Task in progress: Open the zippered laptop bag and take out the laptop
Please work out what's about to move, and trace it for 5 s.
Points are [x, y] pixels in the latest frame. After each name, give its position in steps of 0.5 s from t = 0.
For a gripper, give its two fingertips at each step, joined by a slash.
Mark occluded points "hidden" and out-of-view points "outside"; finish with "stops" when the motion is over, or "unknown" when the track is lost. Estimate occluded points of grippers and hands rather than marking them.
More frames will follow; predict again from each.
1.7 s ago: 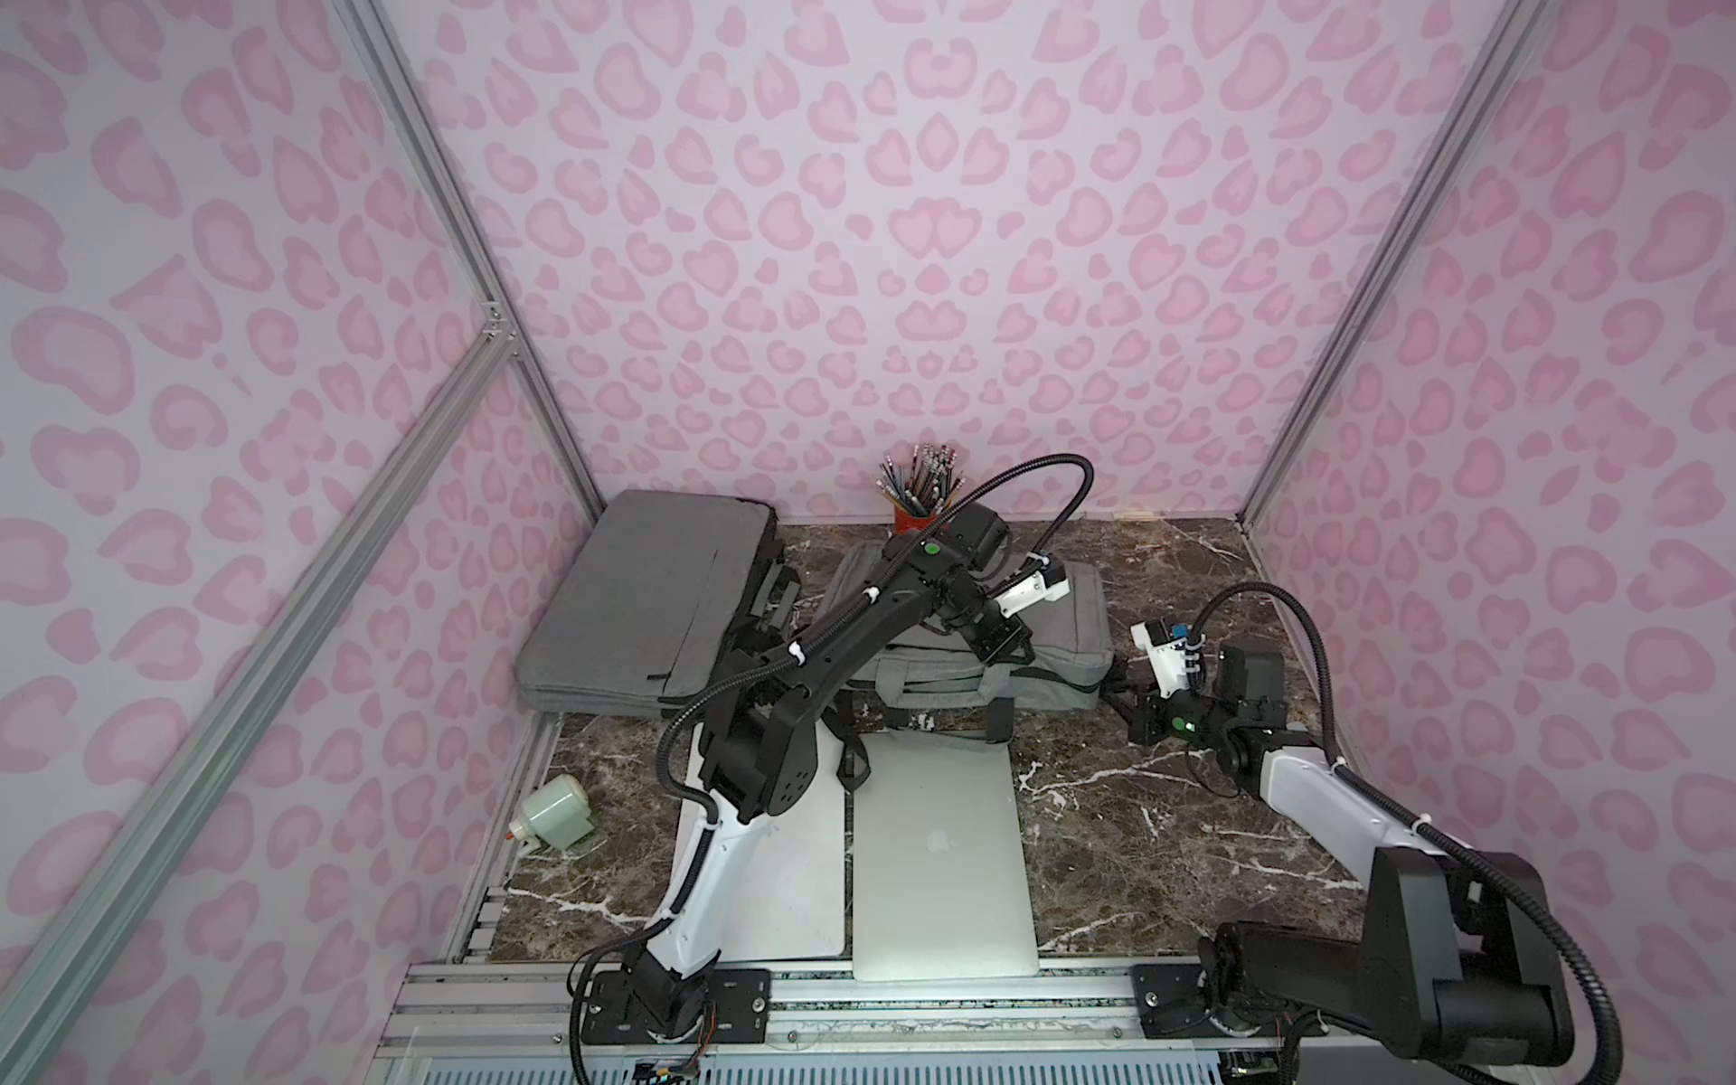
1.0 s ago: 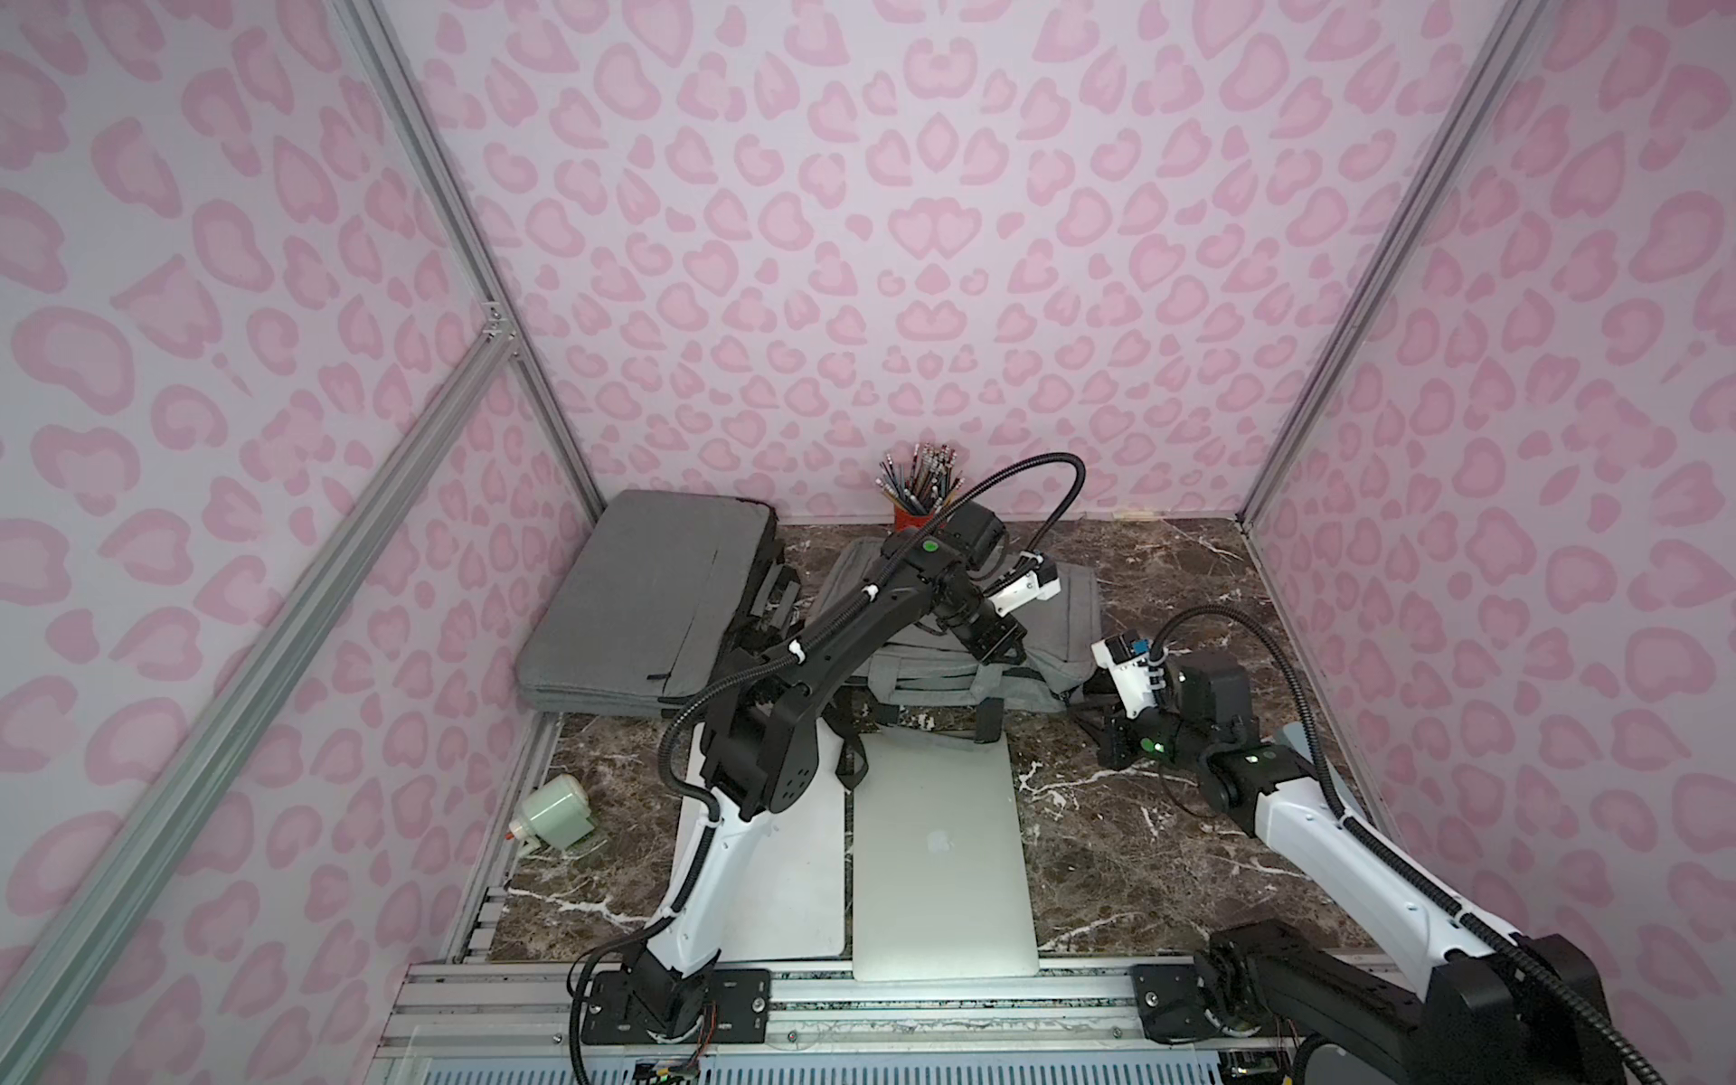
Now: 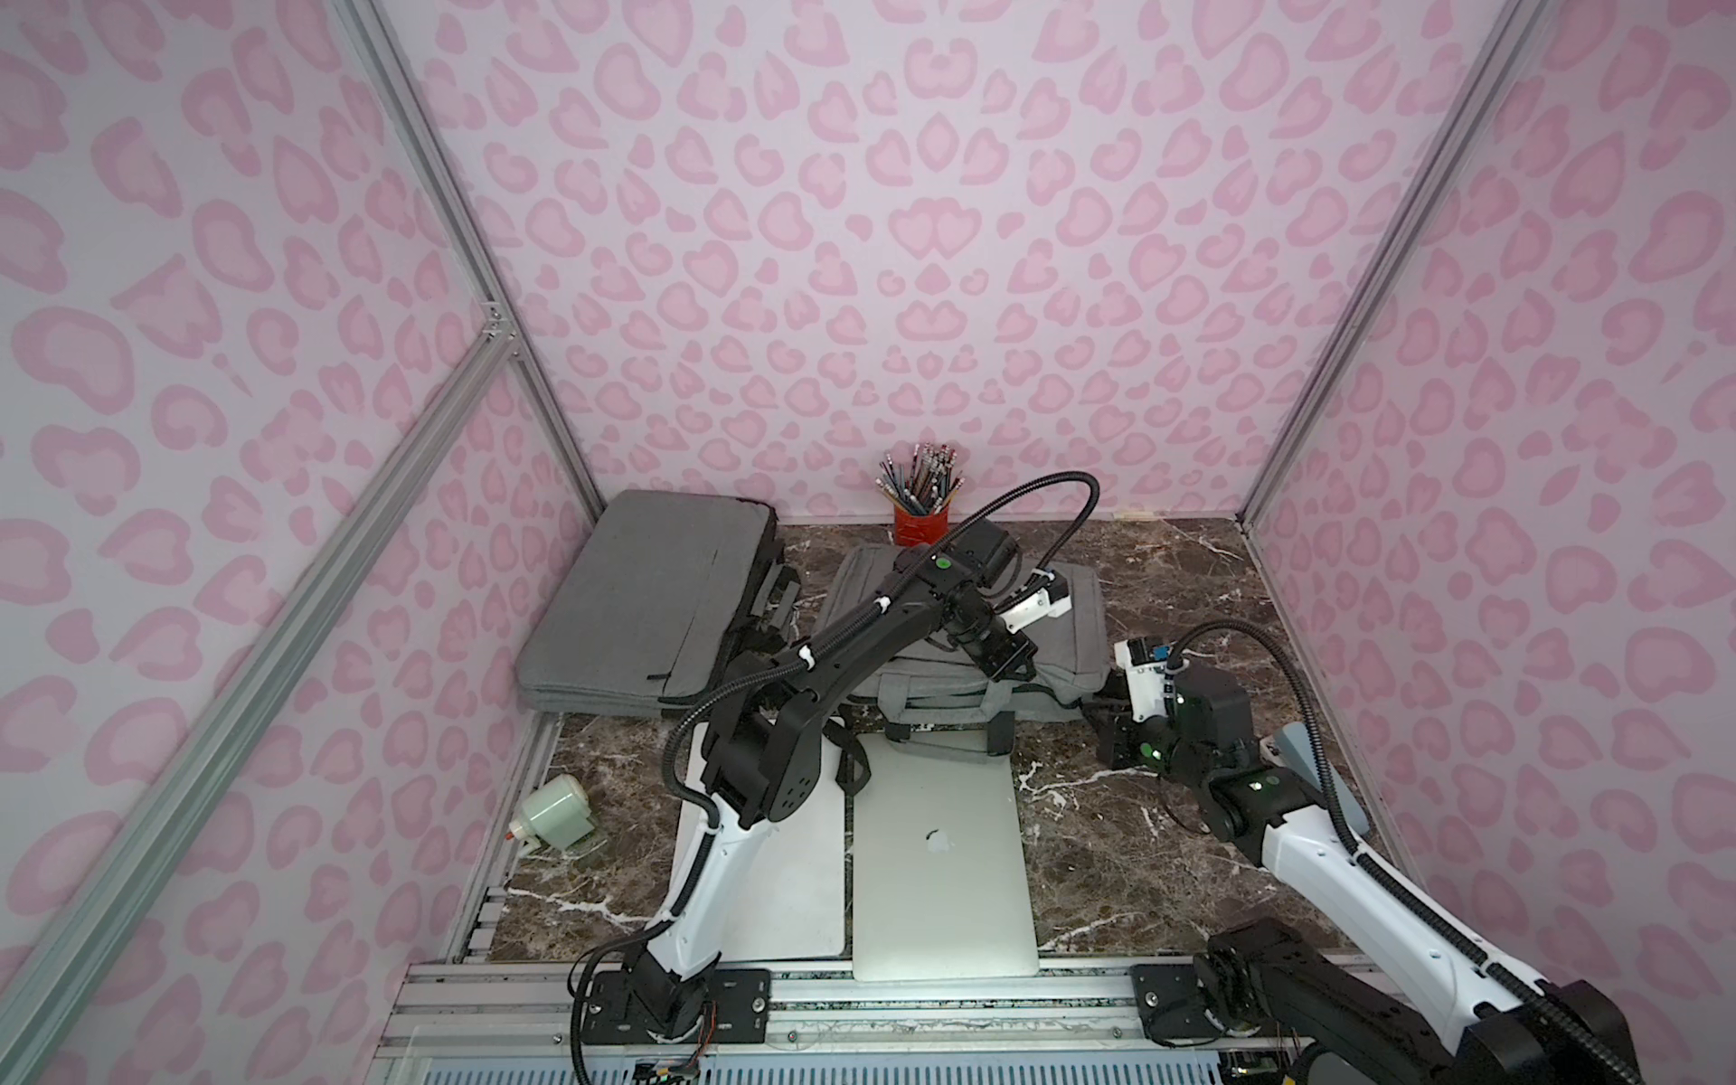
robot's left gripper: [1032, 676]/[1034, 678] [1019, 667]/[1021, 668] [1022, 667]/[1024, 669] [1021, 667]/[1023, 668] [1019, 666]/[1024, 670] [1018, 666]/[1026, 672] [1007, 709]/[1032, 727] [1053, 725]/[1083, 742] [1048, 715]/[1076, 729] [1053, 713]/[1063, 718] [1054, 716]/[1055, 716]
robot's right gripper: [1085, 709]/[1085, 709] [1069, 712]/[1070, 712] [1071, 704]/[1084, 701] [1091, 669]/[1126, 682] [1087, 657]/[1104, 685] [1079, 673]/[1079, 674] stops

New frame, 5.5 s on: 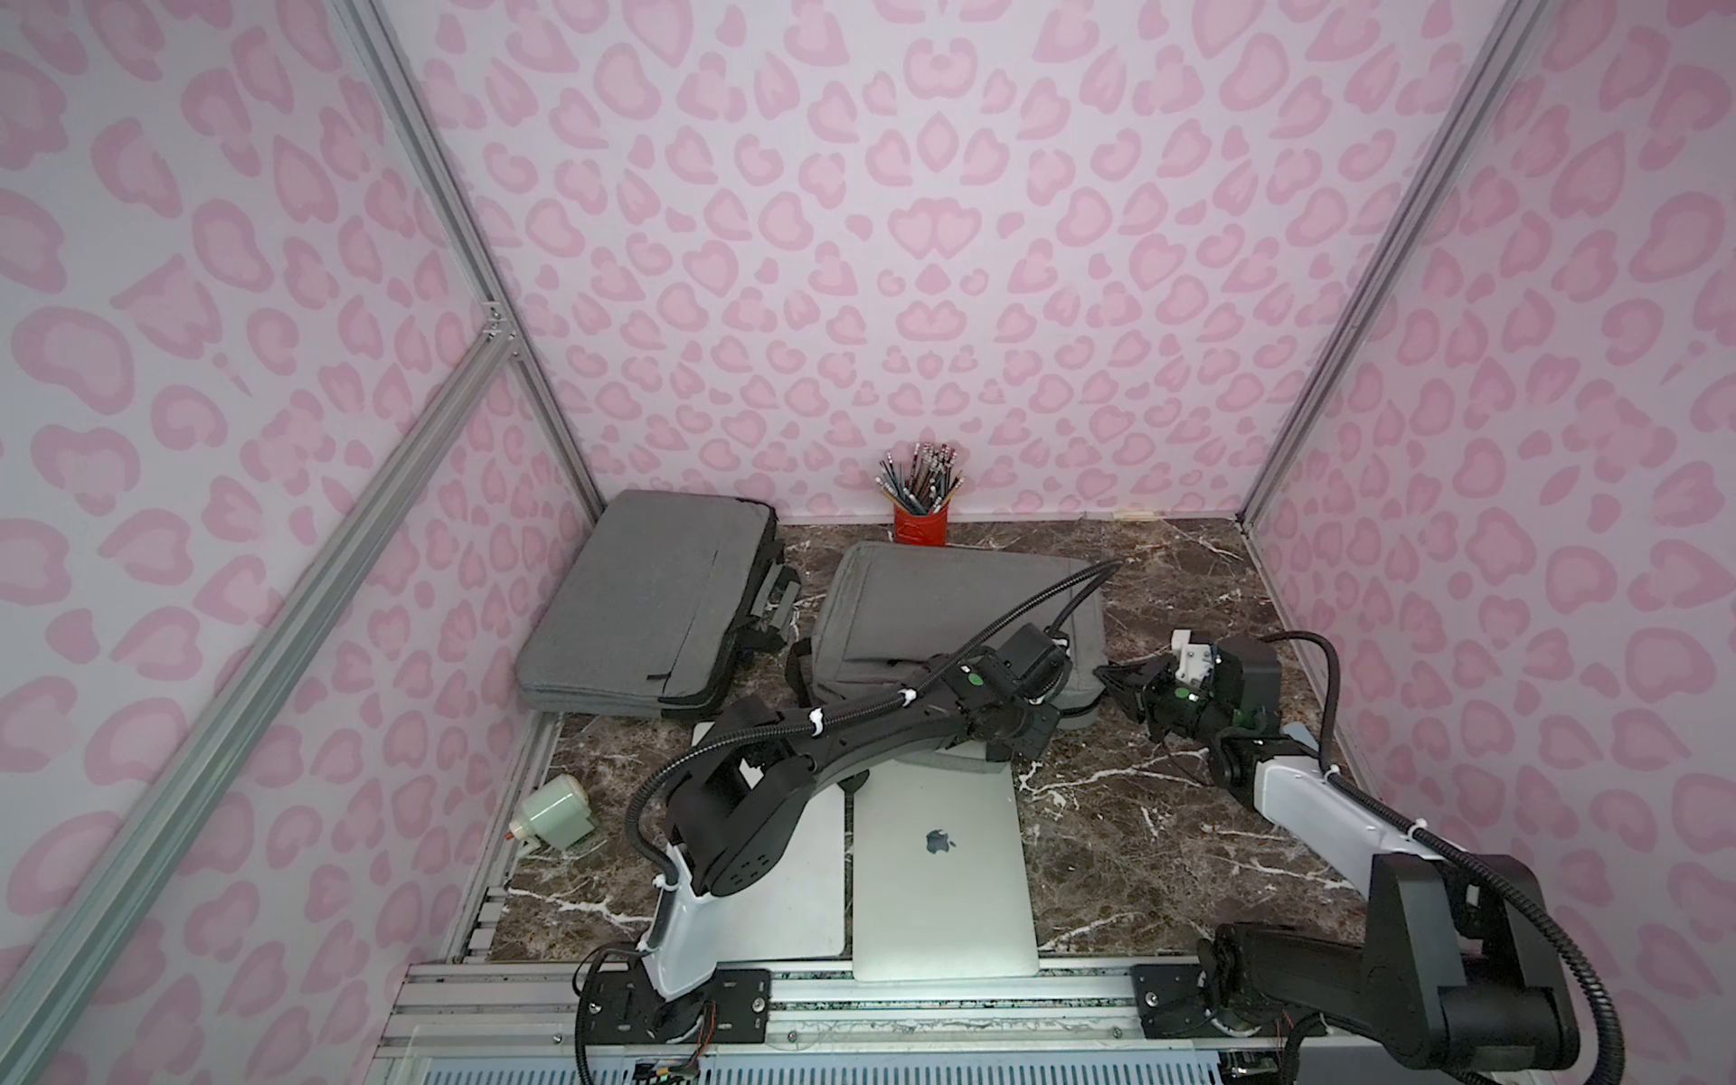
gray zippered laptop bag: [958, 635] [973, 633] [987, 633] [994, 636] [993, 637] [992, 636] [990, 635] [990, 635] [992, 641] [997, 657] [1012, 664]
robot's left gripper: [1032, 721]/[1033, 722] [978, 720]/[980, 721] [904, 708]/[905, 708] [842, 687]/[843, 688] [828, 667]/[831, 668] [848, 648]/[881, 665] [930, 664]/[955, 702] [955, 672]/[970, 704] [965, 674]/[966, 676] [989, 664]/[990, 666] [1011, 643]/[1013, 644]
robot's right gripper: [1098, 670]/[1099, 670] [1117, 667]/[1117, 668] [1135, 677]/[1135, 677] [1134, 682]/[1134, 682] [1129, 689]/[1129, 689] [1126, 680]/[1126, 680] [1125, 678]/[1125, 678] [1125, 679]/[1125, 679] [1126, 679]/[1126, 679] [1139, 647]/[1161, 665] [1101, 697]/[1120, 717]

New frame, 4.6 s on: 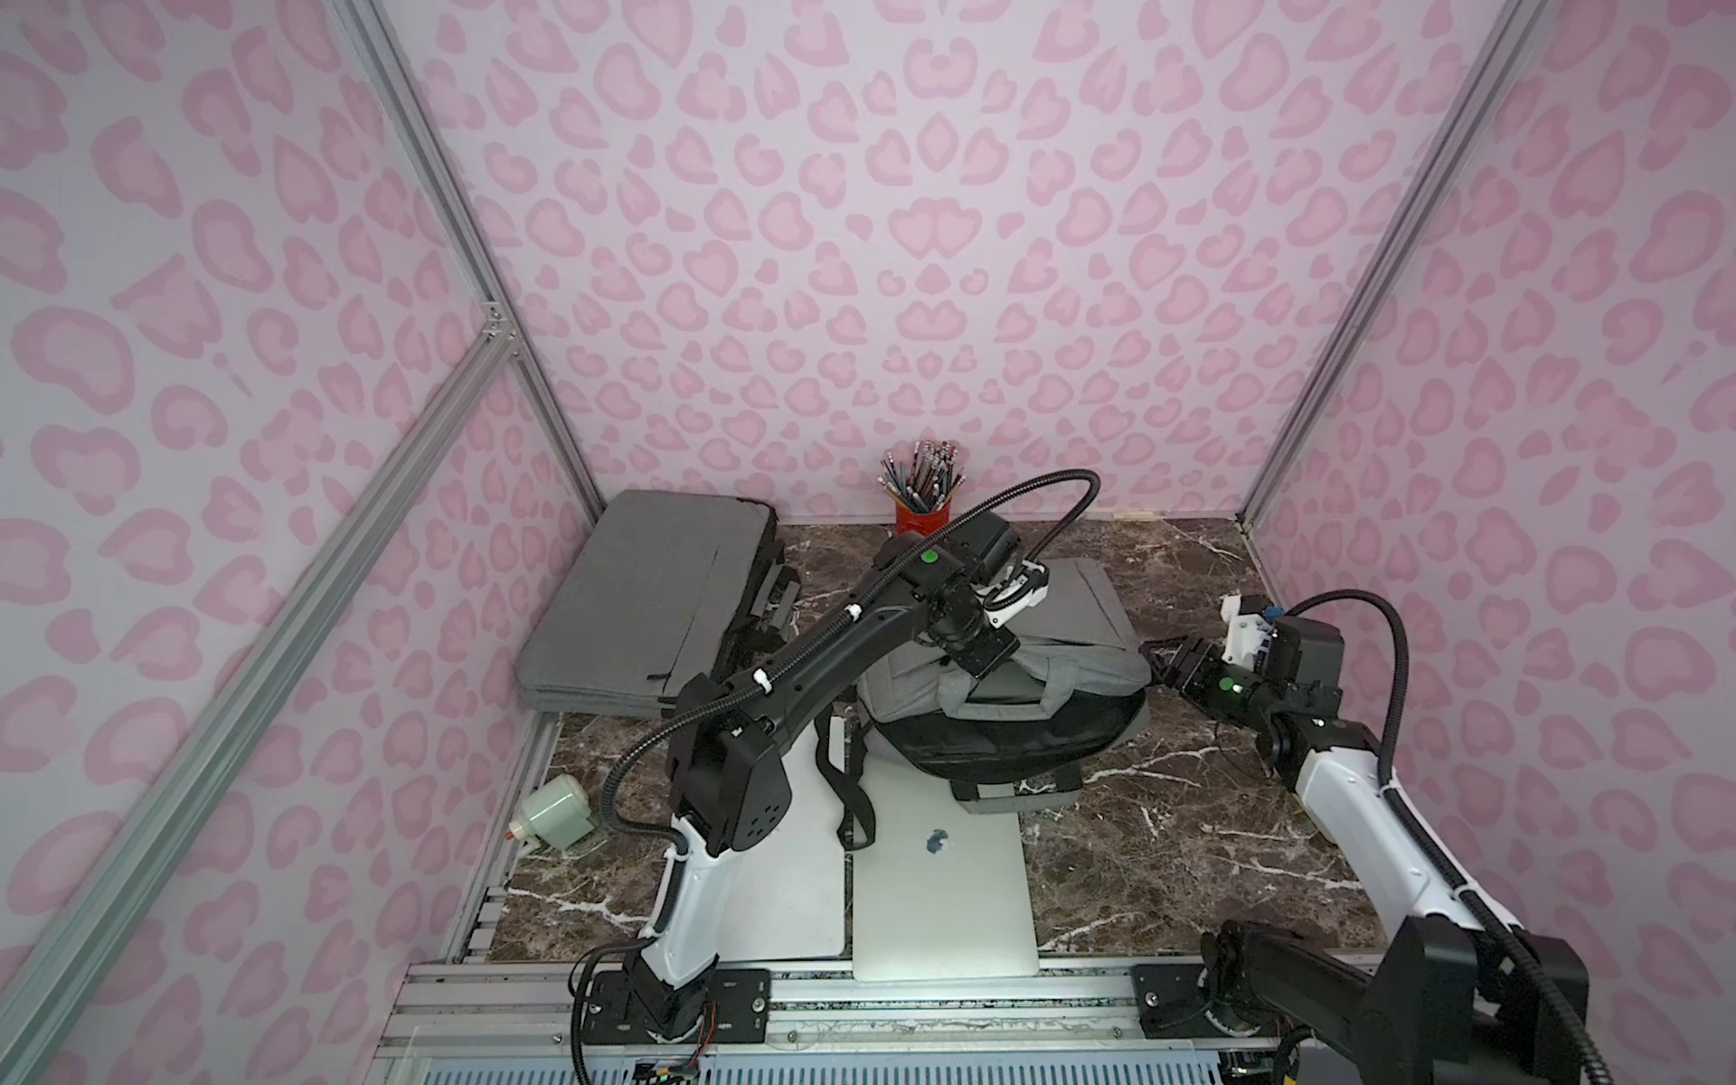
silver laptop: hidden hidden hidden hidden hidden hidden hidden [1033, 665] [1089, 671] [1131, 676] [1160, 681]
robot's left gripper: [993, 661]/[994, 662] [1014, 642]/[1016, 643] [1032, 633]/[1034, 633] [1036, 633]/[1038, 633] [1039, 630]/[1041, 630] [1047, 629]/[1049, 629] [1051, 637]/[1052, 637] [1026, 630]/[1028, 630] [1024, 634]/[1028, 634] [1032, 644]/[1036, 644] [993, 624]/[1024, 627]
robot's right gripper: [1143, 647]/[1166, 665] [1089, 700]/[1108, 721] [1046, 697]/[1055, 722] [1023, 684]/[1031, 707] [1017, 687]/[1025, 708] [1005, 670]/[1007, 684] [998, 671]/[999, 676] [1026, 674]/[1027, 679] [1093, 680]/[1095, 685] [1169, 691]/[1171, 696] [1207, 688]/[1210, 693]

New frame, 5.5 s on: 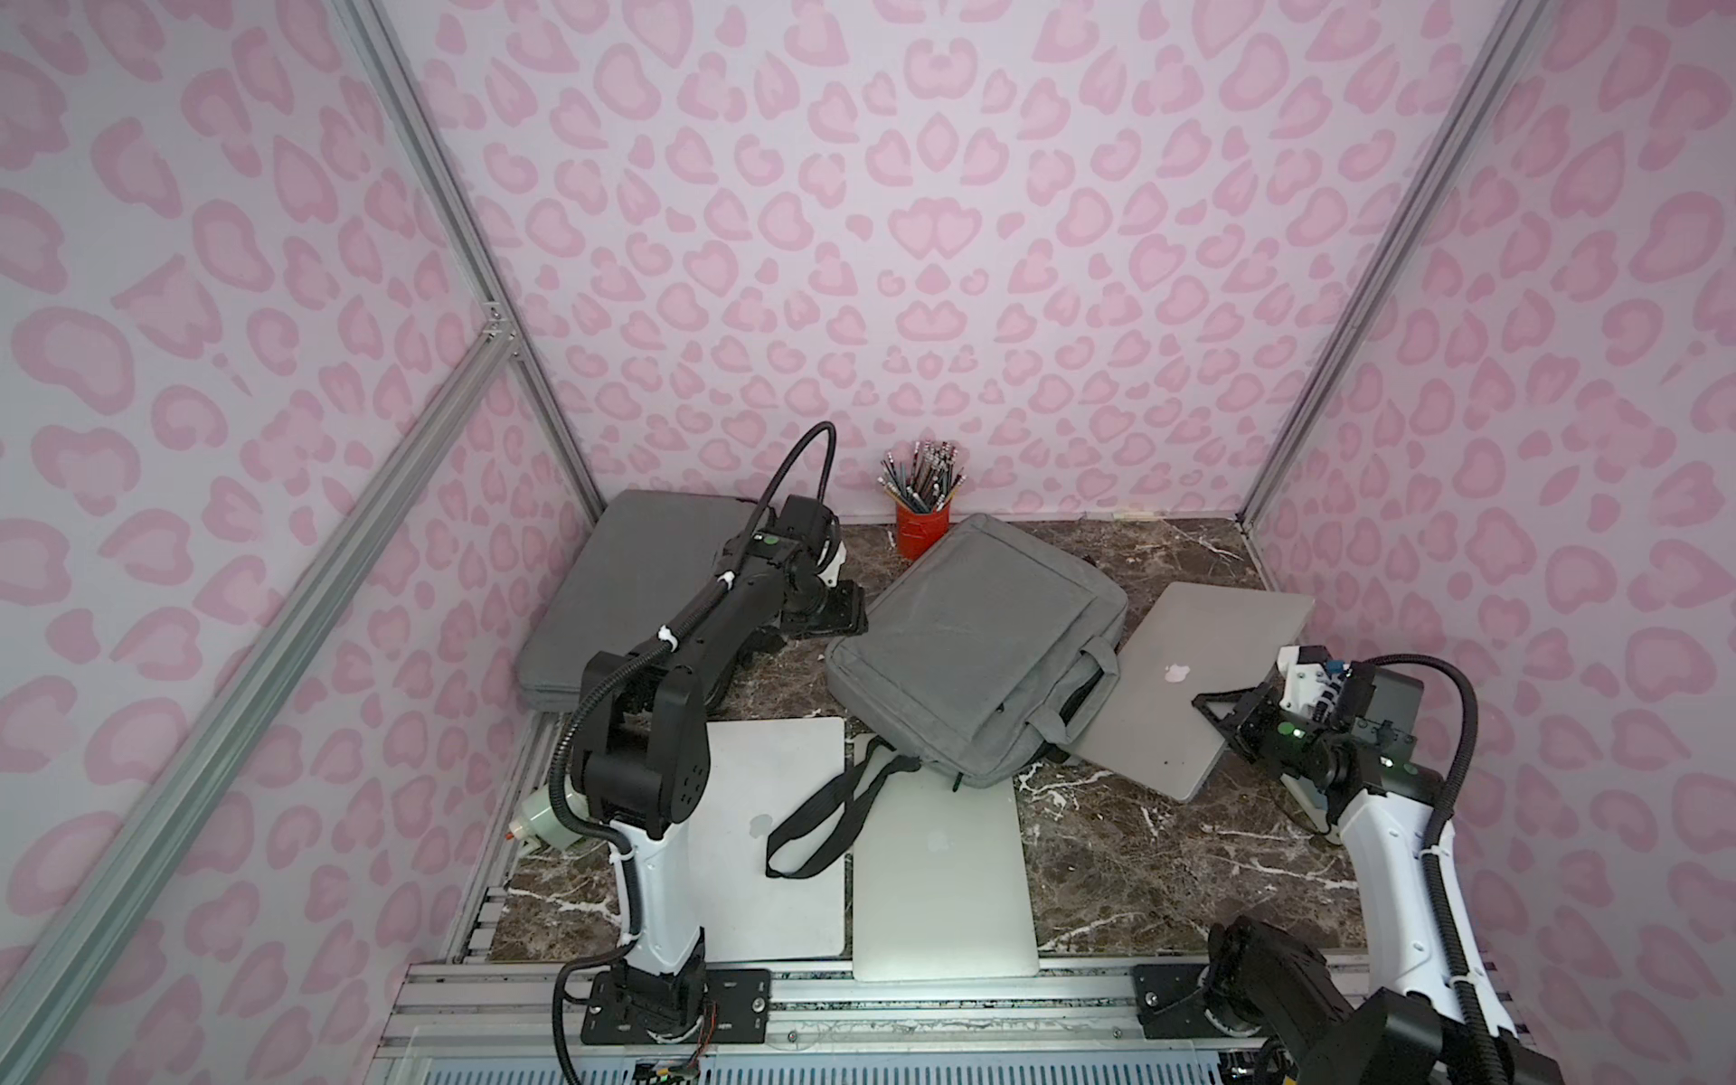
gray zippered laptop bag: [976, 651] [976, 651] [984, 655] [981, 677] [929, 702] [853, 663] [776, 597] [689, 567] [678, 589] stops
silver laptop: [1191, 686] [1179, 691] [1180, 692] [1192, 679] [1181, 671] [1161, 668] [1145, 670] [1142, 670] [1128, 673] [1120, 677] [1092, 674]
robot's left gripper: [831, 631]/[868, 628] [822, 658]/[856, 650] [850, 667]/[858, 665] [852, 688]/[857, 687] [793, 711]/[799, 709] [712, 693]/[718, 689] [665, 627]/[670, 623] [580, 597]/[585, 592] [538, 646]/[555, 635] [550, 645]/[584, 630] [675, 614]/[720, 613]
robot's right gripper: [1197, 699]/[1201, 703] [1187, 703]/[1191, 708] [1187, 704]/[1190, 709] [1203, 687]/[1206, 692] [1194, 683]/[1197, 687] [1176, 678]/[1179, 682] [1165, 681]/[1168, 685] [1162, 679]/[1164, 684] [1148, 684]/[1151, 688] [1142, 687]/[1144, 692] [1117, 685]/[1119, 689]

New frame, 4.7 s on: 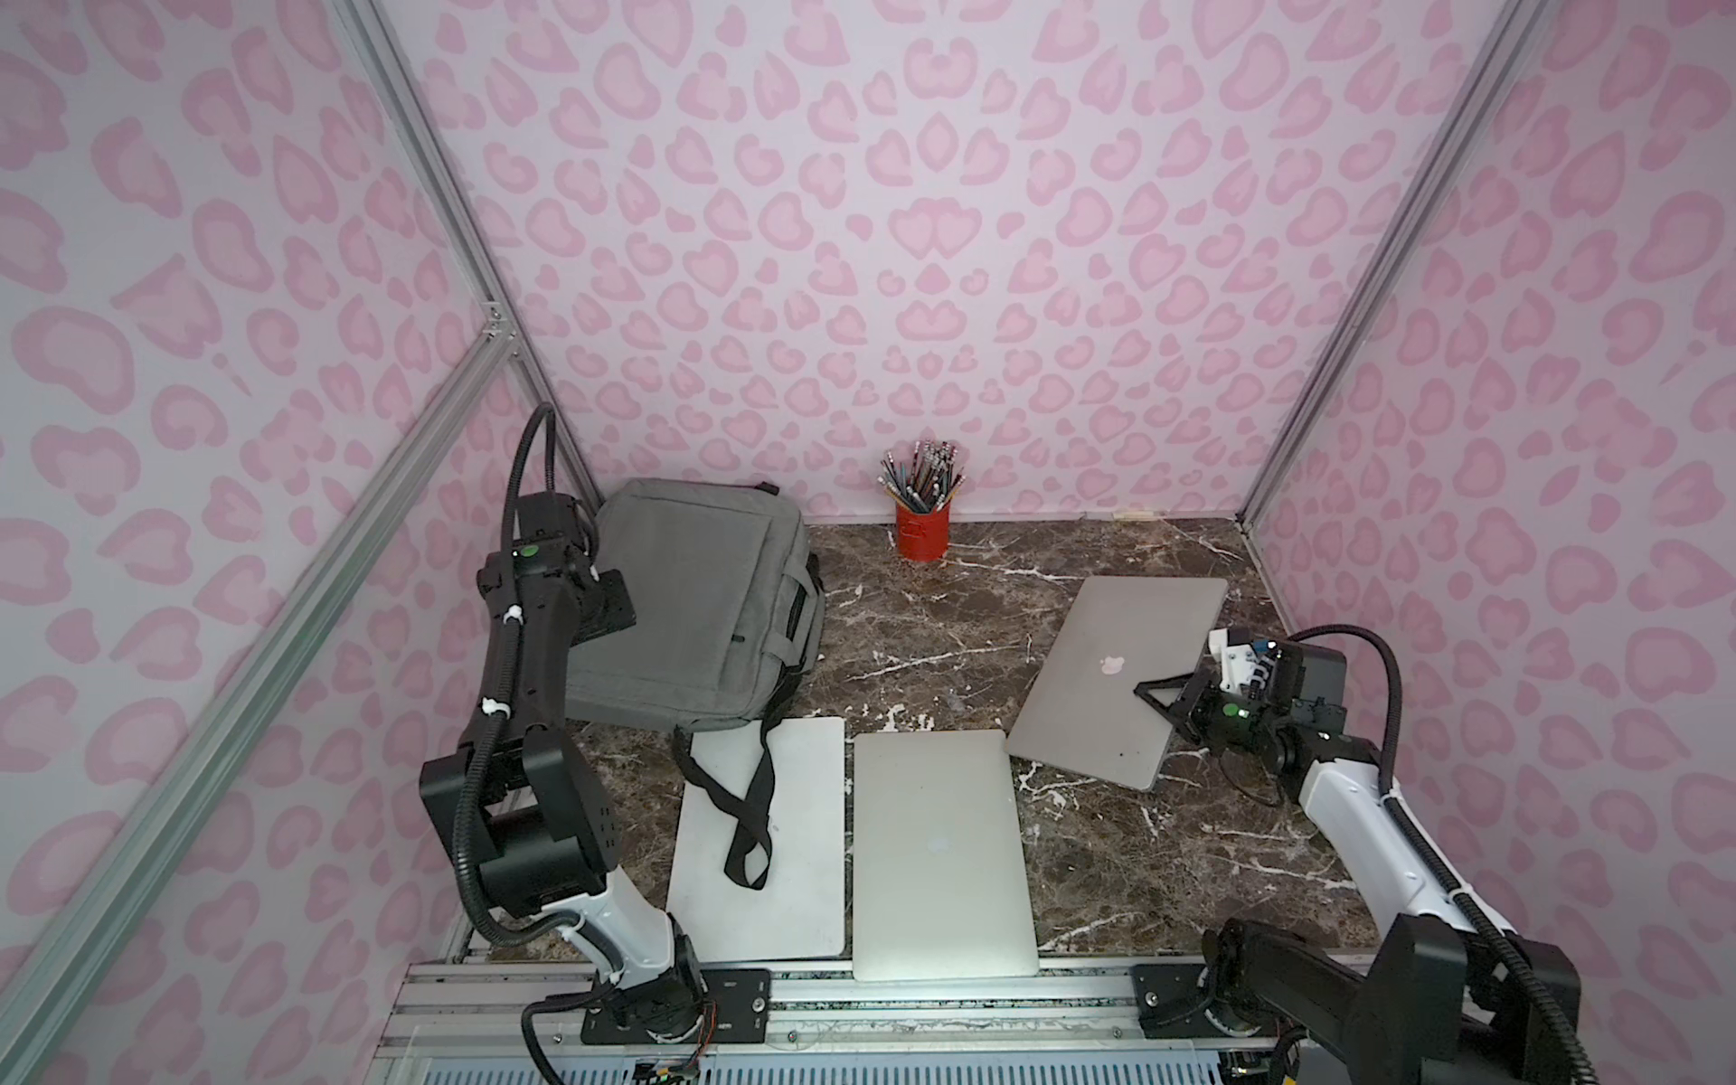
gray zippered laptop bag: [683, 602] [673, 602] [673, 602] [673, 602] [662, 595] [651, 587] stops
silver laptop: [1118, 678] [1082, 673] [1078, 675] [1077, 675] [1077, 675] [1077, 674] [1077, 673] [1074, 671] [1052, 655] [1026, 625] [1010, 611]
robot's left gripper: [581, 630]/[618, 617] [715, 622]/[759, 626] [758, 632]/[798, 642] [750, 639]/[771, 647] [724, 608]/[727, 610] [690, 605]/[698, 606] [704, 595]/[713, 596] [707, 590]/[741, 588] [778, 616]/[823, 600] [887, 628]/[913, 606] [928, 604]/[946, 584]
robot's right gripper: [1138, 688]/[1141, 692] [1108, 682]/[1111, 686] [1104, 685]/[1107, 688] [1104, 685]/[1107, 689] [1103, 686]/[1106, 689] [1104, 683]/[1106, 686] [1103, 684]/[1106, 687] [1103, 682]/[1106, 686] [1081, 666]/[1083, 669] [1065, 639]/[1066, 642] [1052, 626]/[1051, 629]

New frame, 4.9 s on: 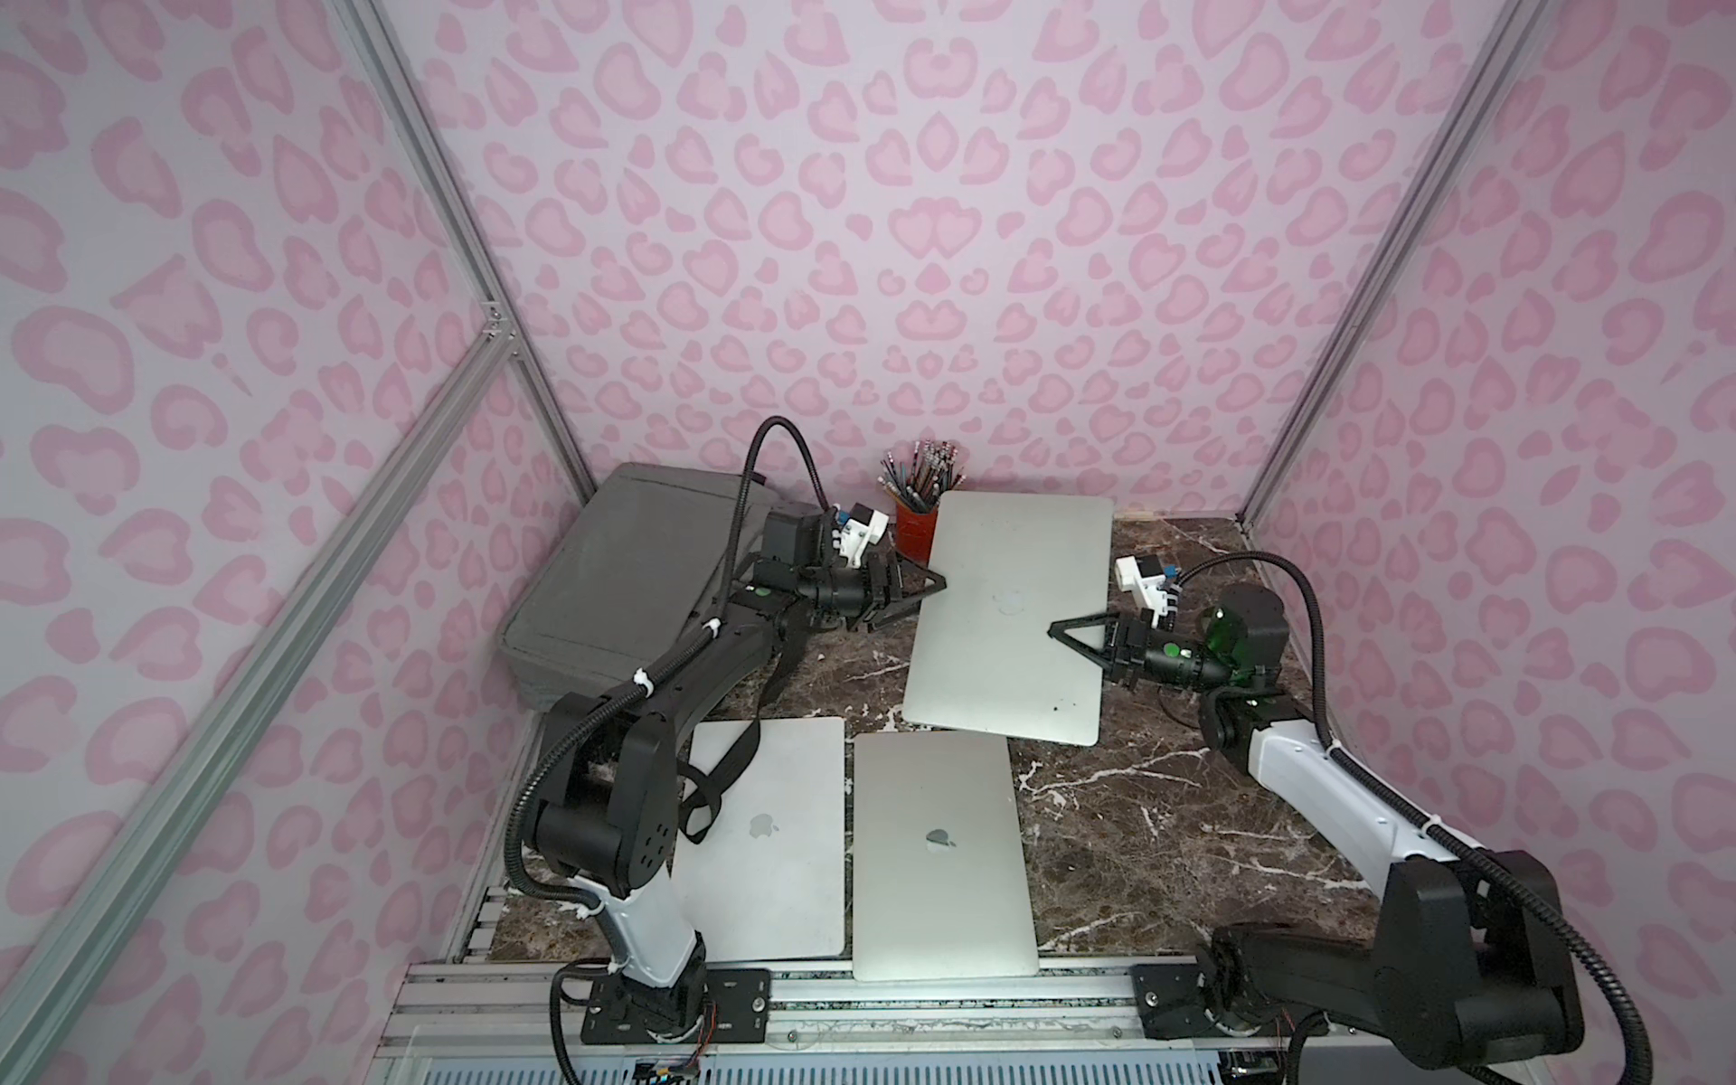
silver laptop: [1012, 613] [1002, 601] [997, 595] [998, 616] [1015, 675] [1060, 754] [1092, 790] [1124, 813] [1124, 825] stops
robot's left gripper: [924, 604]/[943, 584] [946, 592]/[954, 580] [955, 588]/[957, 585] [950, 598]/[953, 594] [967, 664]/[970, 659] [1023, 751]/[1029, 747] [1061, 791]/[1066, 787] [1091, 810]/[1097, 806] [1072, 820]/[1096, 808] [1038, 837]/[1066, 826] [993, 756]/[1040, 756]
robot's right gripper: [1053, 627]/[1052, 630] [1044, 618]/[1043, 621] [1038, 614]/[1036, 617] [1052, 612]/[1056, 624] [1110, 618]/[1135, 636] [1125, 628]/[1156, 646] [1117, 637]/[1146, 656] [1114, 639]/[1143, 658] [1110, 645]/[1138, 663] [1109, 647]/[1136, 666] [1085, 664]/[1111, 678]

